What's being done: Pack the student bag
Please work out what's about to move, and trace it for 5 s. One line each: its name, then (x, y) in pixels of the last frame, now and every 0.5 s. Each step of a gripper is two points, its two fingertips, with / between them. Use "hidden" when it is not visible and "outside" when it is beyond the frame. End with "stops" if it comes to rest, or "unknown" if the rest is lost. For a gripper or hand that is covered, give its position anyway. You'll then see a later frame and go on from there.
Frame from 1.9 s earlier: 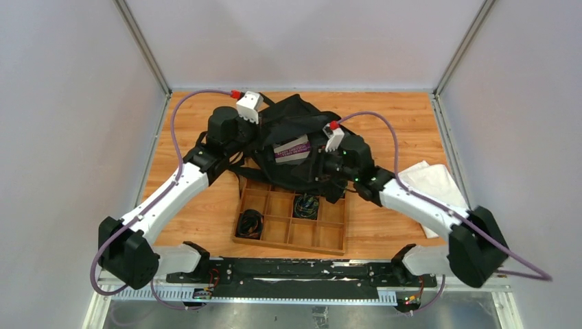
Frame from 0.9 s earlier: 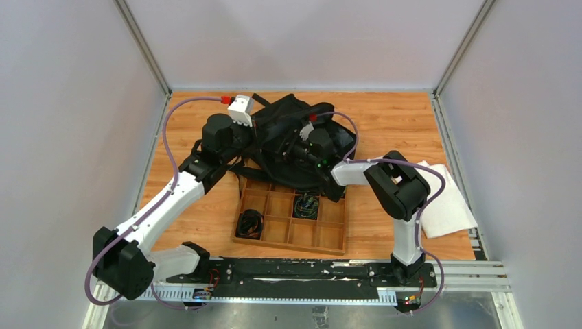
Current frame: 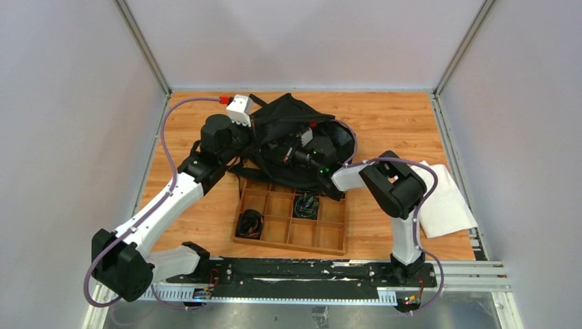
black backpack: (299, 142) (298, 142) (297, 142) (295, 143) (292, 143) (292, 143) (289, 144) (283, 142) stops
robot's left gripper: (267, 131)/(267, 131) (266, 131)/(266, 131) (269, 129)/(274, 130) (243, 131)/(266, 130) (238, 162)/(256, 151) (249, 154)/(253, 151) (247, 153)/(247, 153) (237, 151)/(237, 151) (237, 151)/(237, 151) (236, 147)/(236, 147) (217, 139)/(232, 131)
robot's right gripper: (262, 154)/(262, 154) (264, 153)/(264, 153) (264, 165)/(264, 165) (270, 168)/(270, 168) (270, 170)/(270, 170) (270, 172)/(270, 172) (277, 176)/(277, 176) (295, 181)/(295, 181) (288, 185)/(292, 184) (298, 164)/(319, 154) (324, 147)/(344, 146)

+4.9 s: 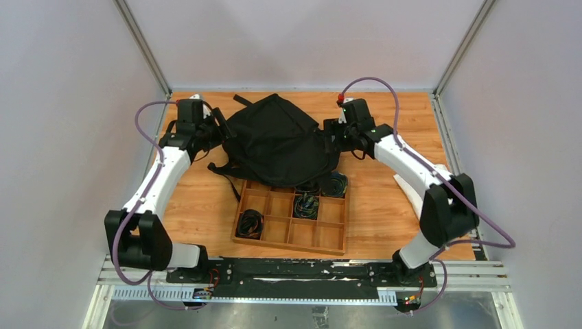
robot's left gripper: (219, 141)/(234, 133) (244, 126)/(260, 123) (244, 137)/(260, 134) (244, 139)/(259, 137) (245, 141)/(260, 138) (245, 141)/(261, 139) (247, 141)/(262, 139) (249, 141)/(263, 139) (276, 132)/(290, 127) (298, 131)/(312, 123) (307, 128)/(322, 118)
robot's right gripper: (325, 146)/(345, 144) (327, 128)/(339, 126) (315, 130)/(324, 124) (322, 134)/(322, 134) (319, 130)/(321, 129) (317, 132)/(322, 128) (317, 140)/(322, 136) (322, 135)/(322, 135) (326, 128)/(326, 128) (331, 133)/(331, 133) (337, 140)/(337, 140)

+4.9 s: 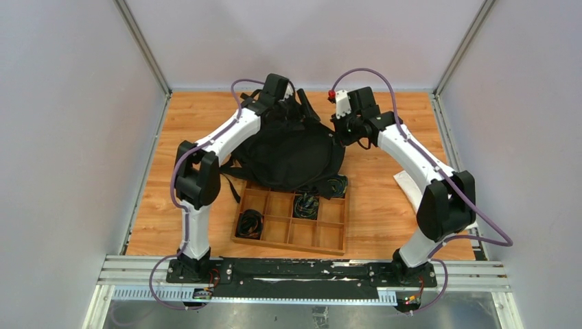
black backpack: (287, 145) (287, 146) (287, 146) (287, 145) (286, 144) (286, 142) (289, 145) (292, 149) (290, 149) (293, 147) (321, 154)
robot's left gripper: (304, 128)/(320, 119) (318, 129)/(330, 120) (325, 125)/(325, 125) (323, 112)/(323, 112) (319, 111)/(319, 111) (318, 105)/(318, 105) (309, 102)/(325, 98) (231, 123)/(252, 117) (236, 165)/(255, 158) (263, 152)/(263, 152) (304, 112)/(304, 112)
robot's right gripper: (336, 140)/(336, 140) (337, 141)/(337, 141) (336, 143)/(336, 143) (333, 151)/(333, 151) (331, 157)/(331, 157) (322, 156)/(322, 156) (328, 182)/(335, 178) (329, 151)/(351, 143) (317, 132)/(336, 131) (330, 130)/(330, 130) (361, 146)/(361, 146)

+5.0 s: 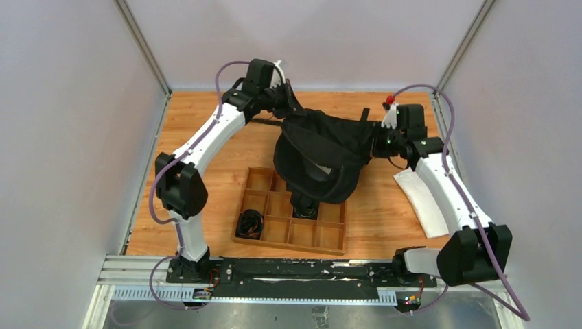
robot's left gripper: (306, 113)/(306, 113) (315, 125)/(315, 125) (313, 126)/(313, 126) (304, 129)/(317, 125) (276, 121)/(289, 118) (281, 150)/(291, 148) (283, 149)/(295, 149) (287, 152)/(297, 153) (288, 164)/(302, 164) (291, 163)/(291, 163) (282, 153)/(282, 153)
robot's right gripper: (361, 150)/(362, 150) (333, 156)/(350, 149) (302, 178)/(317, 165) (328, 150)/(328, 150) (333, 146)/(334, 146) (329, 149)/(330, 149) (331, 148)/(331, 148) (331, 148)/(331, 148) (330, 150)/(331, 150) (331, 150)/(331, 150) (323, 155)/(324, 155)

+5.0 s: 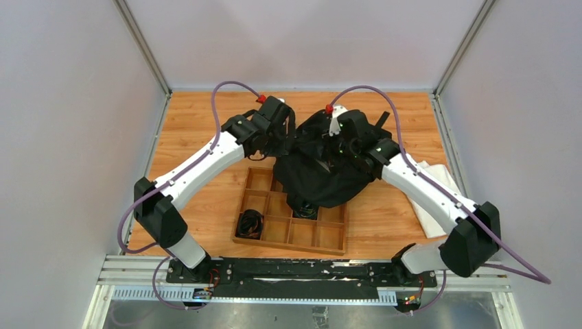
robot's left gripper: (282, 153)/(282, 153) (277, 163)/(277, 163) (273, 159)/(279, 161) (281, 150)/(293, 155) (317, 185)/(325, 190) (307, 206)/(314, 210) (328, 171)/(336, 176) (334, 188)/(348, 194) (334, 195)/(345, 198) (340, 189)/(340, 189) (339, 188)/(339, 188)
robot's right gripper: (323, 156)/(324, 155) (321, 160)/(329, 155) (326, 174)/(326, 174) (343, 172)/(347, 171) (338, 202)/(342, 200) (340, 205)/(350, 203) (346, 189)/(356, 187) (366, 191)/(380, 192) (369, 192)/(383, 193) (368, 192)/(382, 194) (355, 185)/(374, 192)

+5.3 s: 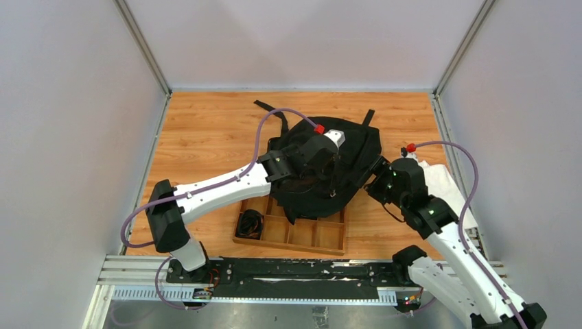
robot's left gripper: (339, 187)/(339, 187) (339, 188)/(343, 189) (340, 189)/(340, 189) (320, 182)/(320, 182) (291, 167)/(291, 167) (283, 162)/(283, 162) (290, 166)/(290, 166) (289, 165)/(289, 165) (284, 162)/(284, 162) (288, 152)/(288, 152) (274, 145)/(274, 145)
robot's right gripper: (351, 174)/(365, 185) (349, 181)/(350, 181) (350, 182)/(350, 183) (352, 184)/(352, 185) (361, 189)/(362, 189) (364, 173)/(377, 178) (300, 185)/(310, 171) (291, 187)/(298, 173) (306, 185)/(306, 185) (314, 185)/(314, 185) (323, 195)/(323, 195)

